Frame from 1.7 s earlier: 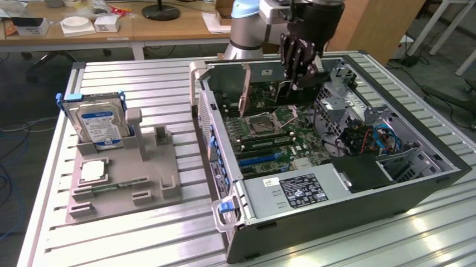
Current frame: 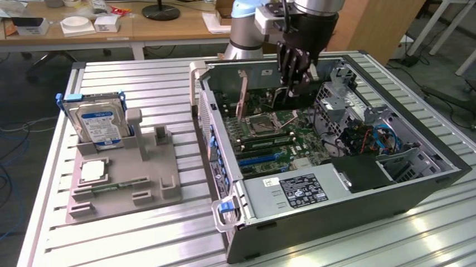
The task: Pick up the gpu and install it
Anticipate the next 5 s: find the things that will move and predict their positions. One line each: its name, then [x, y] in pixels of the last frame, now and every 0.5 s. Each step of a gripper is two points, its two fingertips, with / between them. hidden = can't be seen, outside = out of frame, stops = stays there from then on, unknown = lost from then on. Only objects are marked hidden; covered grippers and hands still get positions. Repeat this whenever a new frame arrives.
graphics card with metal bracket: [275, 99] [274, 100] [273, 102] [272, 104] [271, 107] [270, 108] [270, 109] [270, 110] [270, 111] [270, 113] [270, 115]
gripper: [283, 97]/[287, 103] [283, 98]/[287, 104] [282, 101]/[285, 106] [281, 102]/[284, 108] [278, 103]/[281, 109] [278, 105]/[281, 110] [278, 106]/[281, 112] [278, 107]/[281, 112] [278, 108]/[281, 114] stops

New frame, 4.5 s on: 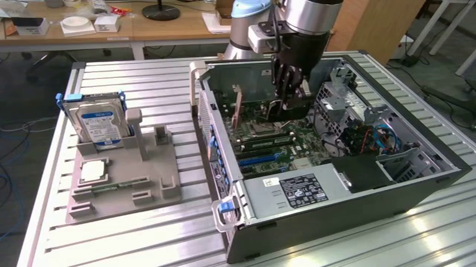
graphics card with metal bracket: [270, 113] [270, 115] [269, 118] [269, 120] [268, 122] [268, 124] [267, 125] [267, 127] [267, 129] stops
gripper: [278, 109]/[281, 115] [277, 111]/[280, 117] [277, 113]/[280, 119] [276, 116]/[279, 122] [276, 118]/[279, 124] [275, 119]/[278, 125] [274, 120]/[277, 126] [275, 122]/[278, 128] [275, 124]/[278, 130] [275, 126]/[278, 132] [274, 128]/[277, 134]

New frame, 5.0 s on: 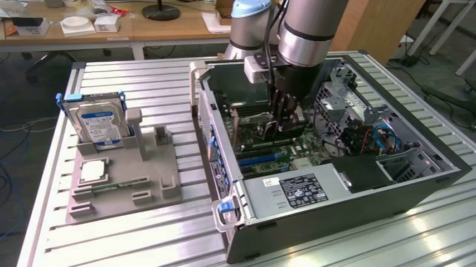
graphics card with metal bracket: [266, 133] [266, 135] [265, 137] [264, 138] [263, 140] [262, 141] [262, 142] stops
gripper: [274, 128]/[277, 134] [273, 131]/[276, 137] [272, 133]/[275, 139] [271, 134]/[274, 140] [270, 135]/[272, 141] [269, 137]/[272, 143] [269, 138]/[271, 144] [268, 139]/[270, 145] stops

